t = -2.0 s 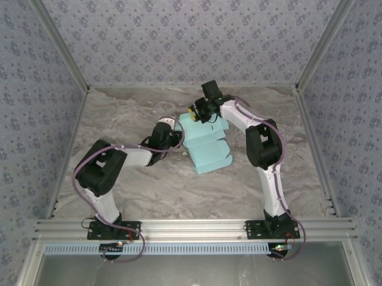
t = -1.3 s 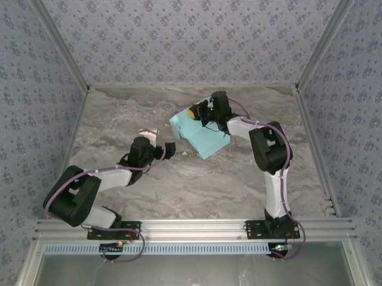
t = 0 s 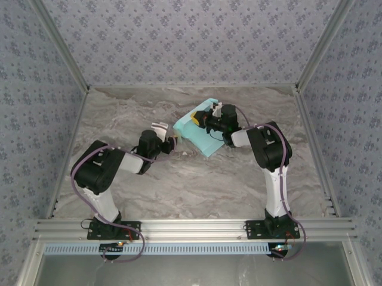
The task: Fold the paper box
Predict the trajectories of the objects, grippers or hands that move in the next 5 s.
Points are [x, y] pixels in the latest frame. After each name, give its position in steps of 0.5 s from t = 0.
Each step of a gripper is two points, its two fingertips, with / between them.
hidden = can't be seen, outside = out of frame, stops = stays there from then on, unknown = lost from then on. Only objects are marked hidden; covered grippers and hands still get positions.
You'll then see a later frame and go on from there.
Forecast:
mint green paper box: [202, 127] [201, 129] [198, 131] [196, 133] [195, 136] [194, 137] [193, 140] [188, 144] [183, 149] [187, 154] [192, 158]
robot's left gripper: [166, 133]/[175, 136] [173, 132]/[179, 135] [173, 135]/[177, 137] [171, 137]/[176, 138] [171, 139]/[177, 140] [170, 137]/[175, 138] [166, 139]/[173, 139] [166, 135]/[168, 135] [165, 135]/[167, 135] [177, 135]/[178, 136] [188, 144]/[190, 146]
robot's right gripper: [191, 116]/[191, 116] [189, 118]/[190, 118] [184, 120]/[184, 121] [182, 122]/[182, 123] [180, 124]/[180, 124] [180, 125]/[180, 125] [179, 130]/[179, 130] [179, 138]/[181, 143] [192, 135]/[196, 140] [211, 112]/[220, 115] [197, 128]/[204, 130]

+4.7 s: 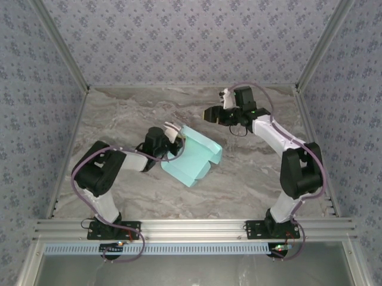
mint green paper box: [191, 156] [193, 159] [196, 162] [197, 162] [197, 162] [196, 162] [197, 161] [195, 158] [180, 151] [174, 144] [175, 143]
robot's left gripper: [183, 136]/[185, 137] [188, 144]/[190, 145] [186, 143]/[189, 145] [184, 139]/[189, 143] [187, 142]/[187, 142] [187, 140]/[189, 141] [188, 139]/[188, 140] [180, 139]/[181, 139] [166, 134]/[166, 134] [161, 129]/[162, 129] [166, 132]/[166, 132]
robot's right gripper: [203, 116]/[210, 118] [197, 132]/[203, 134] [194, 140]/[200, 140] [194, 141]/[199, 141] [193, 141]/[199, 142] [193, 140]/[199, 142] [193, 139]/[199, 141] [203, 136]/[210, 136] [216, 138]/[226, 133] [207, 150]/[215, 140] [200, 145]/[206, 134]

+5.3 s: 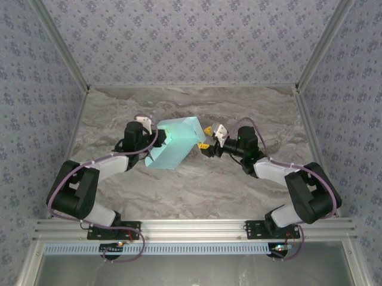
mint green paper box: [175, 141] [174, 139] [174, 142] [174, 143] [172, 143] [173, 143] [175, 145] [178, 145] [182, 145] [183, 143] [184, 141]
robot's right gripper: [197, 144]/[204, 132] [195, 140]/[201, 131] [194, 138]/[201, 128] [200, 136]/[207, 124] [197, 135]/[202, 128] [188, 134]/[193, 129] [186, 135]/[192, 131] [187, 128]/[192, 126] [192, 124]/[194, 124] [195, 123]/[199, 123] [196, 124]/[205, 120]

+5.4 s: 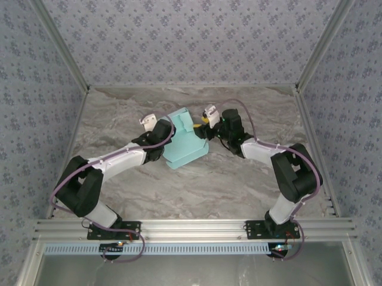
robot's right gripper: [194, 126]/[202, 119] [186, 120]/[192, 112] [186, 117]/[188, 115] [187, 116]/[193, 112] [187, 118]/[196, 111] [186, 115]/[194, 108] [184, 112]/[189, 108] [185, 113]/[192, 110] [187, 119]/[195, 113] [187, 120]/[193, 114] [186, 113]/[189, 111]

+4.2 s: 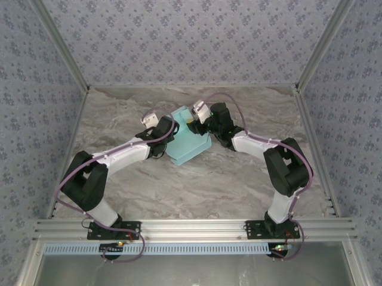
robot's right gripper: [188, 121]/[196, 114] [186, 116]/[190, 112] [187, 113]/[192, 111] [189, 115]/[197, 110] [188, 111]/[195, 107] [186, 109]/[190, 106] [187, 111]/[194, 106] [200, 105]/[210, 102] [193, 131]/[203, 136] [205, 133]/[216, 141] [192, 141]/[198, 145]

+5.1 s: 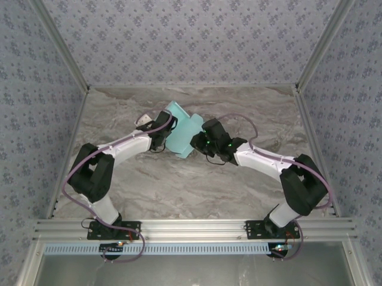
mint green paper box: [183, 130] [192, 139] [201, 148] [207, 150] [204, 144] [201, 141] [200, 137] [199, 130] [197, 124] [193, 118] [193, 116]
robot's left gripper: [157, 134]/[157, 133] [150, 143]/[159, 131] [131, 134]/[148, 123] [164, 141]/[180, 137] [178, 144]/[188, 141] [186, 146]/[191, 143] [186, 143]/[190, 141] [184, 134]/[187, 131] [183, 131]/[186, 128] stops
robot's right gripper: [193, 142]/[195, 144] [202, 127]/[203, 127] [217, 129]/[217, 128] [220, 135]/[220, 134] [220, 128]/[220, 128] [218, 129]/[218, 128] [217, 125]/[221, 116] [229, 128]/[239, 125] [209, 130]/[216, 130] [201, 125]/[206, 124] [198, 124]/[204, 123]

